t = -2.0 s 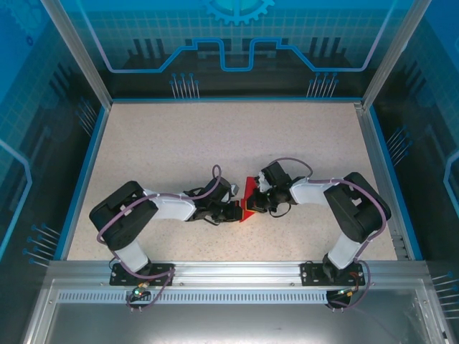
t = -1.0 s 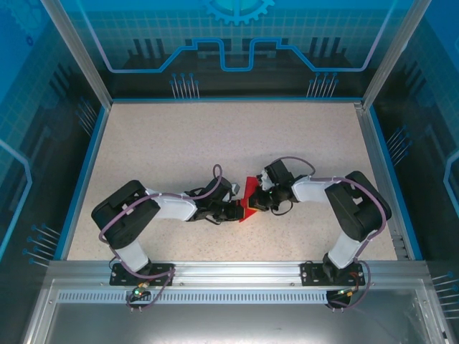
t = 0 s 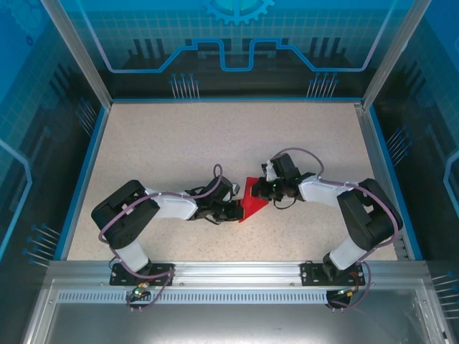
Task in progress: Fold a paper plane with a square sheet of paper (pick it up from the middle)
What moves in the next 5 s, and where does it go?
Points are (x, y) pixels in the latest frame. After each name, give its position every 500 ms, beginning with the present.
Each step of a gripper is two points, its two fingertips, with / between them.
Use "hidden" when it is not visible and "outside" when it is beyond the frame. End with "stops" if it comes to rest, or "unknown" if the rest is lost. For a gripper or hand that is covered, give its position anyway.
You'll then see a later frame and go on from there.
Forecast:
red folded paper: (254, 196) (253, 196) (252, 196) (252, 197) (251, 198) (250, 197) (245, 187) (242, 177) (241, 173) (234, 173) (221, 174)
robot's left gripper: (242, 217)/(242, 216) (242, 217)/(242, 217) (242, 217)/(242, 217) (238, 216)/(244, 216) (231, 202)/(240, 200) (220, 203)/(232, 198) (217, 200)/(231, 190) (228, 187)/(234, 180) (235, 185)/(238, 181) (235, 184)/(235, 183) (212, 177)/(215, 177)
robot's right gripper: (252, 194)/(252, 194) (246, 207)/(246, 207) (256, 192)/(256, 192) (263, 180)/(269, 184) (253, 190)/(260, 194) (246, 188)/(249, 190) (243, 179)/(244, 180) (240, 167)/(241, 167) (239, 166)/(239, 167) (245, 167)/(250, 172) (268, 176)/(280, 182)

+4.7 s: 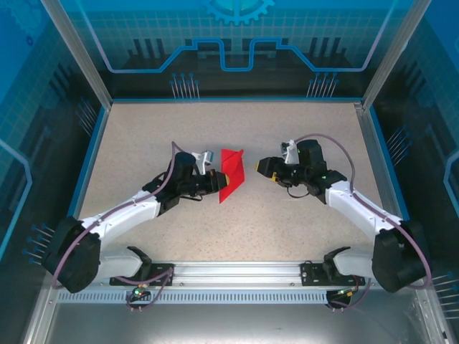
red folded paper: (230, 172) (215, 176) (217, 183) (221, 183) (221, 184) (224, 187) (232, 197) stops
robot's left gripper: (228, 181)/(229, 181) (202, 181)/(205, 182) (212, 189)/(222, 192) (193, 180)/(210, 175) (174, 194)/(191, 184) (177, 193)/(194, 182) (187, 191)/(202, 182) (194, 195)/(208, 185) (199, 198)/(212, 187) (213, 207)/(224, 198) (219, 206)/(230, 197)
robot's right gripper: (256, 168)/(265, 173) (274, 179)/(287, 185) (283, 185)/(297, 193) (248, 187)/(262, 189) (208, 195)/(220, 194) (215, 198)/(225, 197) (232, 212)/(240, 208) (227, 202)/(235, 201) (235, 205)/(243, 205) (236, 201)/(243, 204) (237, 200)/(243, 203)

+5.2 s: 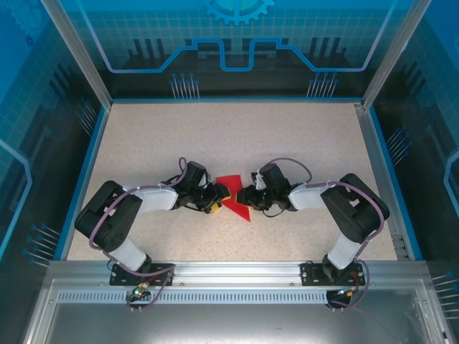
red folded paper: (233, 195) (235, 195) (237, 194) (236, 190) (236, 188) stops
robot's left gripper: (221, 205)/(229, 197) (227, 199)/(228, 198) (231, 196)/(232, 196) (229, 196)/(230, 196) (229, 196)/(229, 195) (220, 195)/(228, 190) (211, 188)/(223, 180) (215, 189)/(226, 182) (227, 187)/(233, 184) (231, 191)/(236, 189) (234, 193)/(237, 191)
robot's right gripper: (237, 201)/(243, 203) (239, 201)/(245, 202) (243, 202)/(249, 198) (237, 212)/(241, 206) (235, 205)/(238, 202) (236, 201)/(236, 201) (242, 196)/(242, 196) stops

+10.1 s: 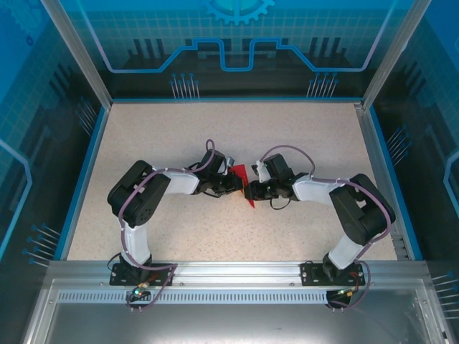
robot's right gripper: (245, 194)/(249, 194) (245, 196)/(250, 195) (244, 196)/(248, 195) (246, 198)/(246, 198) (243, 197)/(243, 197) (245, 200)/(245, 200) (246, 200)/(246, 200) (246, 200)/(246, 200) (247, 197)/(251, 199) (245, 196)/(247, 197) (248, 204)/(250, 204)

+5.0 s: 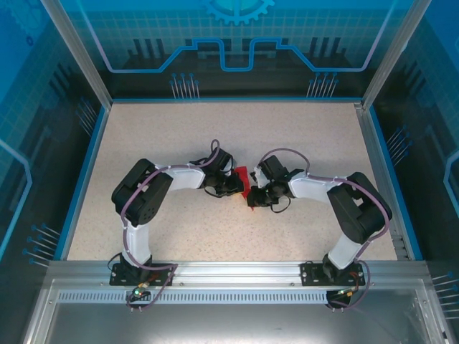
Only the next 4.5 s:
robot's right gripper: (248, 204)/(250, 204) (248, 205)/(249, 205) (249, 206)/(250, 206) (252, 209)/(253, 209) (256, 213)/(257, 213) (250, 207)/(251, 207) (252, 212)/(253, 212) (254, 207)/(255, 207) (250, 204)/(251, 204) (250, 204)/(251, 204)

